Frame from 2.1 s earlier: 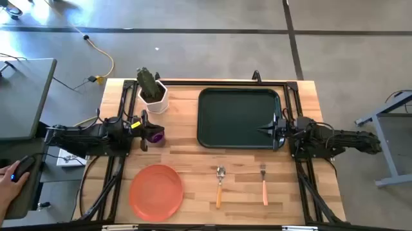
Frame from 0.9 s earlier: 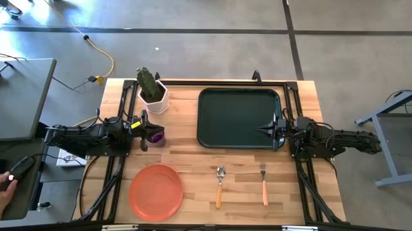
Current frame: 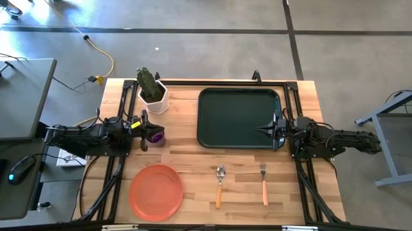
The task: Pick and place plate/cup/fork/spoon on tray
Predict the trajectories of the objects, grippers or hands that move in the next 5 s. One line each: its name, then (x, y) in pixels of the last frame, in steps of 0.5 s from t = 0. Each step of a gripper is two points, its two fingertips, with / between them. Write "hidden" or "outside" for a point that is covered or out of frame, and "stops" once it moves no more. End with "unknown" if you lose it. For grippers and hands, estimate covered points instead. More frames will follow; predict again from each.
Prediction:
orange round plate: (156, 192) (156, 192) (156, 192) (156, 192) (156, 192) (156, 192) (156, 192) (156, 192) (157, 193) (163, 197) (169, 201)
robot's left gripper: (164, 129)/(164, 129) (164, 128)/(164, 129) (163, 125)/(163, 125) (162, 123)/(162, 124) (167, 139)/(167, 140) (174, 155)/(174, 157) (165, 163)/(165, 166) (150, 166)/(151, 169) (146, 162)/(148, 169) (149, 172)/(150, 174) (159, 178)/(159, 178)
robot's right gripper: (256, 129)/(256, 129) (256, 129)/(256, 129) (256, 129)/(256, 129) (257, 127)/(257, 127) (259, 116)/(260, 116) (258, 124)/(258, 124) (256, 132)/(256, 131) (250, 128)/(250, 128) stops

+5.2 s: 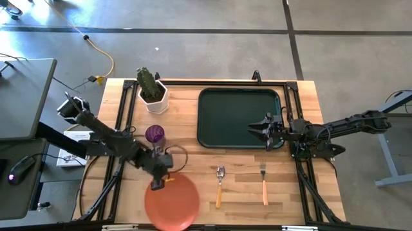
orange round plate: (172, 202) (193, 166) (214, 130) (228, 110) (232, 114) (235, 118) stops
robot's left gripper: (170, 171)/(170, 172) (195, 116)/(195, 116) (201, 93)/(201, 93) (213, 94)/(213, 94) (217, 100)/(218, 100) (217, 101)/(219, 103) (212, 96)/(214, 100) (200, 109)/(201, 113) (196, 104)/(196, 108) (197, 107)/(198, 110) (175, 111)/(176, 113)
robot's right gripper: (248, 130)/(248, 126) (249, 128)/(248, 124) (250, 114)/(253, 110) (254, 110)/(257, 105) (257, 113)/(260, 108) (254, 115)/(258, 111) (257, 106)/(261, 102) (244, 105)/(249, 102) (244, 100)/(248, 98) (235, 99)/(239, 96) (210, 111)/(212, 107)

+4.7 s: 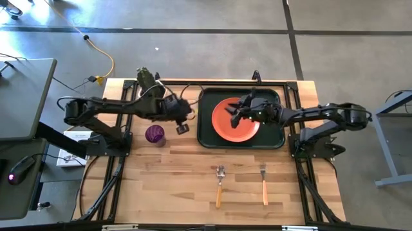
purple plastic cup: (155, 135) (155, 136) (155, 136) (155, 137) (156, 140) (158, 142) (160, 144) (160, 146) (160, 148) (159, 150) hidden
robot's left gripper: (185, 112)/(186, 114) (162, 109)/(164, 110) (152, 118)/(153, 119) (143, 115)/(145, 116) (143, 115)/(145, 116) (145, 117)/(146, 118) (144, 122)/(145, 122) (146, 122)/(147, 123) (150, 124)/(151, 124) (169, 124)/(170, 125) (191, 142)/(193, 146)
robot's right gripper: (224, 108)/(227, 104) (195, 115)/(198, 110) (166, 124)/(168, 119) (158, 127)/(161, 118) (171, 134)/(172, 128) (170, 132)/(171, 128) (179, 136)/(180, 130) (178, 127)/(178, 120) (184, 126)/(185, 119) (216, 116)/(217, 108) (233, 132)/(235, 125)

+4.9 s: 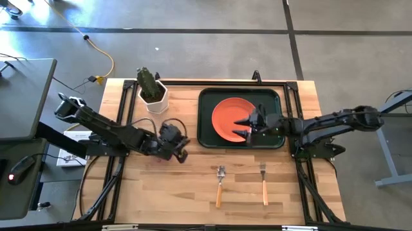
purple plastic cup: hidden hidden hidden (158, 151) (154, 154) (159, 155) hidden (199, 147) (208, 113) (209, 100) (209, 93)
robot's left gripper: (188, 138)/(191, 141) (189, 142)/(192, 145) (176, 143)/(180, 148) (165, 142)/(169, 147) (159, 146)/(160, 148) (164, 144)/(165, 145) (186, 141)/(187, 141) (197, 141)/(197, 141) (206, 96)/(206, 96) (208, 85)/(209, 85) (206, 89)/(206, 89)
robot's right gripper: (232, 131)/(234, 123) (234, 132)/(236, 124) (235, 131)/(237, 124) (235, 130)/(238, 123) (235, 130)/(238, 123) (235, 130)/(238, 123) (239, 129)/(241, 121) (254, 123)/(257, 115) (255, 119)/(259, 112) (260, 116)/(265, 109) (259, 116)/(264, 110)

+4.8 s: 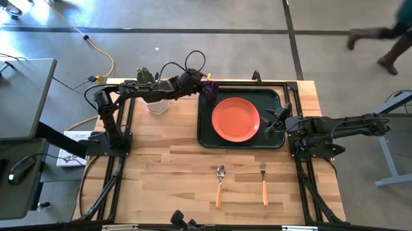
robot's left gripper: (205, 84)/(205, 84) (206, 88)/(207, 89) (205, 81)/(208, 83) (210, 103)/(212, 105) (206, 109)/(208, 111) (204, 111)/(207, 114) (219, 132)/(220, 135) (219, 160)/(219, 163) (217, 162)/(218, 164) (217, 162)/(217, 165) (223, 162)/(224, 167)
robot's right gripper: (259, 116)/(264, 110) (258, 119)/(263, 113) (258, 121)/(262, 114) (256, 121)/(261, 115) (252, 128)/(256, 122) (258, 127)/(263, 121) (256, 121)/(262, 116) (246, 119)/(251, 112) (243, 120)/(246, 113) stops

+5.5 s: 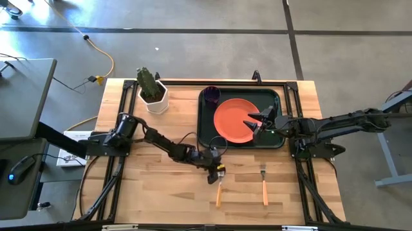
spoon with orange handle: (220, 186) (227, 165) (235, 145) (238, 143) (239, 142) (239, 142) (239, 142) (238, 141) (252, 131) (265, 119) (272, 117)
robot's left gripper: (223, 168)/(223, 170) (230, 147)/(230, 147) (233, 130)/(233, 130) (235, 128)/(235, 128) (235, 127)/(235, 127) (236, 128)/(236, 128) (235, 125)/(235, 125) (235, 125)/(235, 125) (203, 114)/(207, 118) (176, 126)/(179, 129) (176, 131)/(179, 135)
robot's right gripper: (243, 121)/(247, 115) (242, 132)/(245, 126) (241, 142)/(243, 136) (239, 142)/(240, 135) (237, 141)/(238, 138) (236, 139)/(237, 137) (236, 139)/(236, 137) (234, 137)/(234, 137) (249, 128)/(249, 128) (267, 114)/(267, 114) (271, 113)/(271, 113)

